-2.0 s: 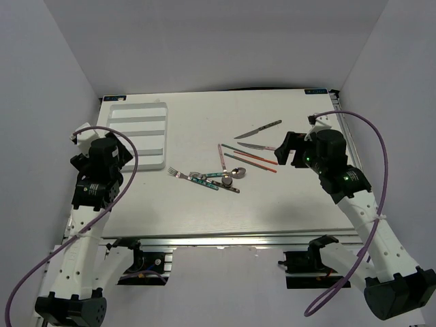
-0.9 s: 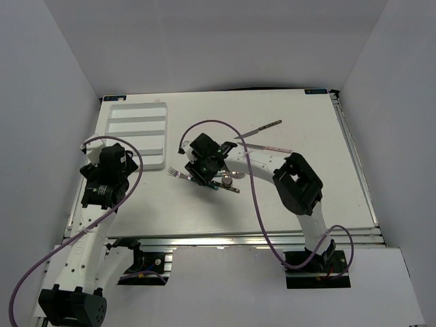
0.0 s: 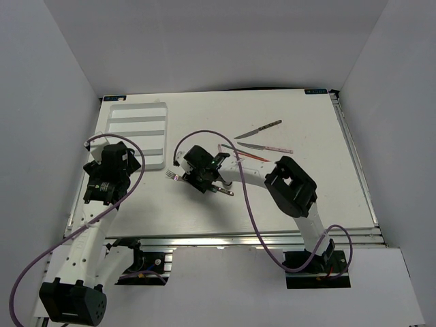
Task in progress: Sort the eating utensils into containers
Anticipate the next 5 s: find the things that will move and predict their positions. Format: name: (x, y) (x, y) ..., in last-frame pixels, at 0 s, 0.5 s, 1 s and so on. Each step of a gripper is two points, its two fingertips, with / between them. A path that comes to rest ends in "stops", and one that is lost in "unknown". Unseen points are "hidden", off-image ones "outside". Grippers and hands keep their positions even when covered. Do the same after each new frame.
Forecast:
fork with dark handle: (208, 185) (208, 186) (208, 185) (209, 184) (201, 177) (147, 140) (128, 139) (134, 153) (137, 160) stops
robot's left gripper: (107, 175)/(128, 161) (108, 174)/(129, 161) (110, 175)/(130, 161) (110, 175)/(131, 161) (114, 174)/(135, 161) (95, 173)/(115, 156) (101, 171)/(120, 155) (105, 168)/(125, 154) (106, 168)/(126, 154) (109, 170)/(129, 156) (115, 176)/(129, 160)
robot's right gripper: (199, 188)/(204, 181) (203, 181)/(207, 176) (213, 187)/(216, 184) (215, 188)/(217, 186) (214, 184)/(214, 183) (157, 147)/(158, 146) (136, 143)/(136, 141) (142, 154)/(142, 153) (144, 160)/(145, 145) (154, 128)/(158, 119) (208, 167)/(214, 162)

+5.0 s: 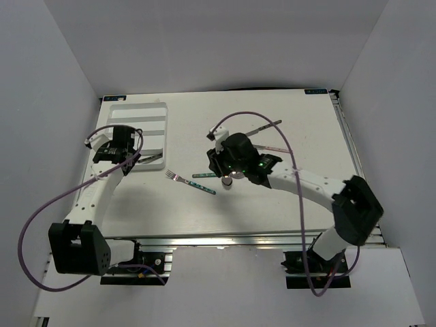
fork with teal handle: (191, 183) (191, 183) (191, 183) (191, 183) (191, 183) (191, 183) (191, 183) (191, 183) (191, 182) (184, 175) (168, 160)
robot's left gripper: (115, 177)/(129, 161) (111, 168)/(126, 150) (98, 166)/(115, 147) (119, 174)/(121, 168) (120, 188)/(120, 188) (115, 175)/(115, 175) (113, 166)/(113, 166) (106, 167)/(111, 148) (103, 172)/(118, 154) (134, 169)/(145, 155) (163, 164)/(168, 154)
robot's right gripper: (209, 167)/(216, 162) (204, 174)/(213, 163) (151, 165)/(162, 149) (204, 178)/(220, 165) (215, 185)/(231, 172) (216, 187)/(231, 173) (216, 189)/(230, 174) (206, 192)/(217, 180) (204, 188)/(205, 185) (199, 182)/(200, 182) (181, 170)/(182, 170)

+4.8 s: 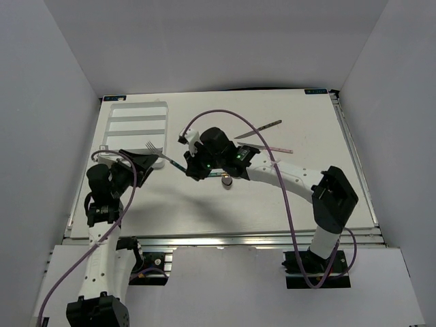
fork with teal handle: (171, 161) (162, 159) (133, 161) (128, 155) (130, 154) (128, 157) stops
spoon with pink handle: (224, 166) (224, 166) (224, 166) (224, 166) (224, 166) (224, 166) (224, 166) (224, 166) (223, 163) (216, 148) (205, 146)
spoon with teal handle: (220, 174) (220, 174) (220, 174) (220, 174) (220, 174) (220, 174) (220, 174) (220, 174) (220, 176) (212, 186) (206, 193)
robot's left gripper: (152, 167)/(157, 155) (173, 159)/(174, 159) (138, 158)/(138, 157) (132, 153)/(132, 152) (135, 153)/(135, 145) (130, 151)/(132, 132) (141, 131)/(160, 119) (140, 158)/(161, 151) (148, 161)/(168, 156) (164, 147)/(181, 145) (176, 138)/(189, 136)
robot's right gripper: (187, 173)/(187, 172) (177, 171)/(178, 170) (203, 167)/(219, 155) (215, 172)/(230, 161) (216, 172)/(231, 161) (219, 166)/(236, 157) (219, 158)/(236, 154) (220, 158)/(226, 157) (220, 157)/(220, 157) (211, 130)/(211, 130) (195, 133)/(196, 132)

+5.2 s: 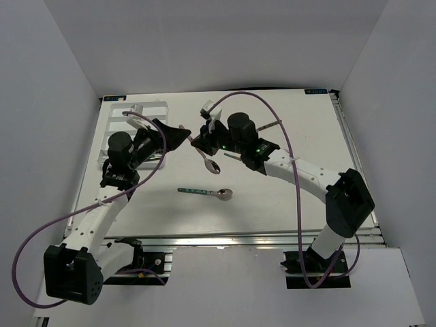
spoon with pink handle: (200, 151) (202, 154) (177, 141) (139, 135) (137, 134) (134, 141) (132, 144) stops
spoon with teal handle: (206, 193) (206, 193) (206, 193) (206, 193) (206, 193) (206, 193) (206, 193) (208, 189) (200, 176) (177, 158) (137, 136)
robot's left gripper: (179, 134)/(190, 131) (184, 133)/(187, 132) (156, 120)/(156, 120) (120, 126)/(120, 125) (117, 125)/(117, 125) (113, 140)/(118, 121) (103, 133)/(116, 115) (133, 162)/(146, 148) (176, 164)/(185, 153) (173, 146)/(174, 145) (119, 129)/(120, 128)
robot's right gripper: (192, 141)/(193, 140) (190, 146)/(191, 146) (190, 146)/(205, 131) (217, 155)/(235, 142) (216, 159)/(234, 146) (209, 168)/(224, 155) (204, 197)/(210, 184) (205, 188)/(206, 187) (191, 166)/(192, 164) (185, 171)/(196, 156) (212, 162)/(227, 150)

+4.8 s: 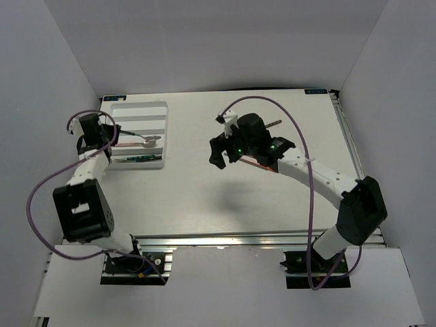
spoon with teal handle: (136, 135) (138, 140) (138, 144) stops
knife with pink handle: hidden hidden hidden (265, 148) (264, 148) (264, 146) (261, 148) (258, 145) (246, 142) (211, 140) (185, 138)
robot's left gripper: (119, 128)/(120, 127) (121, 135)/(122, 127) (111, 142)/(115, 122) (101, 140)/(112, 122) (121, 170)/(136, 155) (123, 166)/(138, 152) (124, 166)/(139, 151) (125, 168)/(140, 153) (157, 151)/(170, 140) (195, 143)/(205, 135) (201, 137)/(201, 137)
robot's right gripper: (209, 161)/(224, 149) (215, 161)/(230, 148) (230, 153)/(247, 145) (250, 145)/(269, 142) (267, 146)/(283, 141) (269, 150)/(279, 146) (267, 156)/(271, 153) (263, 156)/(264, 155) (256, 143)/(258, 142) (209, 148)/(211, 147) (200, 152)/(204, 149)

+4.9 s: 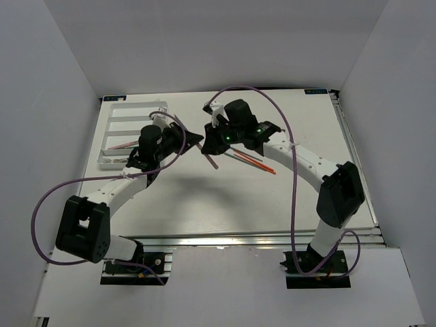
knife with pink handle: (196, 142) (146, 128) (130, 118) (136, 123) stops
knife with dark handle: (258, 128) hidden (258, 128) (258, 128) (258, 128) (258, 128) (260, 126) (249, 125) (224, 128) (208, 130) (166, 125)
robot's left gripper: (201, 137)/(202, 136) (148, 124)/(148, 123) (129, 116)/(129, 116) (131, 128)/(132, 117) (124, 115)/(128, 96) (134, 138)/(148, 124) (143, 147)/(158, 134) (179, 145)/(193, 135) (208, 138)/(217, 129) (215, 129)/(215, 129) (144, 115)/(144, 115)
robot's right gripper: (202, 151)/(203, 150) (223, 143)/(240, 137) (237, 148)/(255, 143) (241, 148)/(259, 143) (246, 129)/(265, 125) (265, 134)/(279, 127) (268, 132)/(270, 132) (263, 142)/(264, 142) (232, 142)/(232, 141) (221, 149)/(222, 149) (234, 141)/(252, 132)

